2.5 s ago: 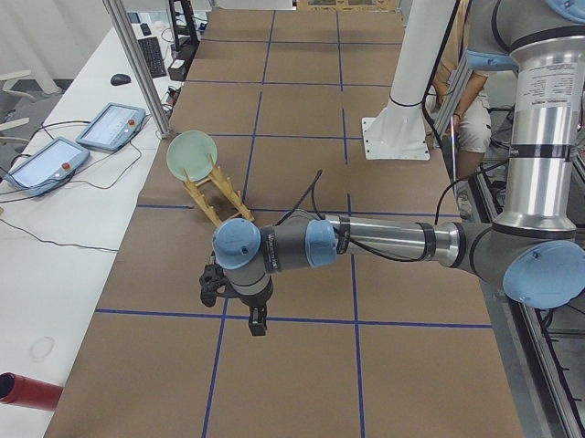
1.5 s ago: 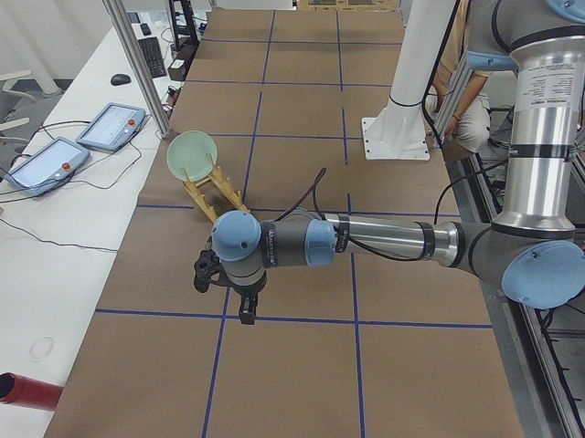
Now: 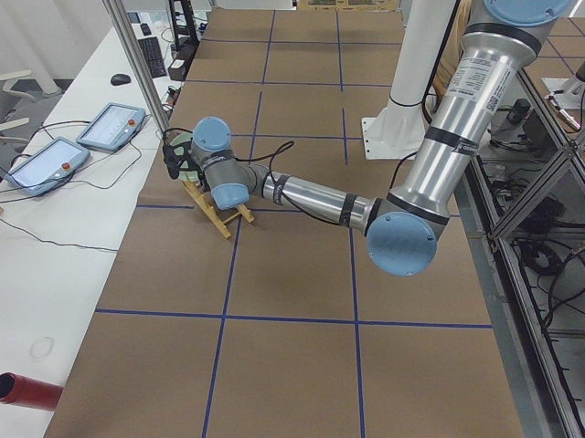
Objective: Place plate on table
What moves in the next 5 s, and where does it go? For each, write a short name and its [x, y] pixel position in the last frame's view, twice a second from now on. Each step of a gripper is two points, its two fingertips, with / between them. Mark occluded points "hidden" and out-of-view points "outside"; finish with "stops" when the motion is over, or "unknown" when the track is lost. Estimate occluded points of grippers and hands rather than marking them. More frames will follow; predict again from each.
pale green plate: [192, 156] [192, 156] [192, 156] [191, 156] [189, 156] [188, 155] [194, 142] [217, 142] [248, 150] [278, 157] [289, 161]
black robot gripper: [174, 178]/[177, 171] [180, 168]/[184, 161] [187, 158]/[191, 151] [186, 154]/[189, 148] [182, 151]/[185, 147] [177, 148]/[180, 145] [183, 131]/[186, 129] [206, 130]/[208, 127] [235, 138]/[237, 135] [264, 145]/[266, 143] [264, 151]/[266, 148]

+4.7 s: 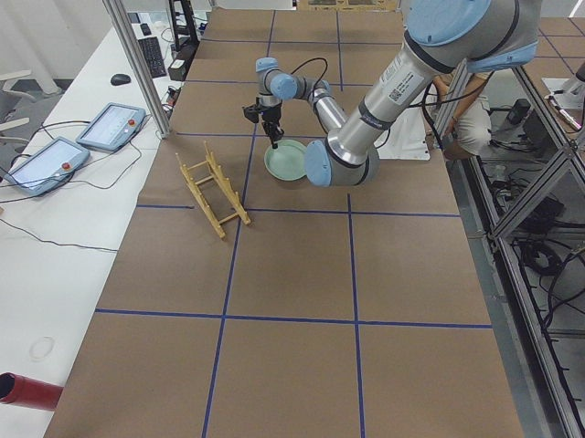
black robot gripper: [274, 148]/[276, 145] [259, 153]/[260, 149] [244, 158]/[245, 154] [232, 186]/[233, 180] [231, 277]/[233, 270] [239, 319]/[240, 312] [251, 330]/[252, 322] [251, 332]/[253, 325] [246, 330]/[247, 323] [240, 326]/[242, 319] [236, 323]/[238, 315]

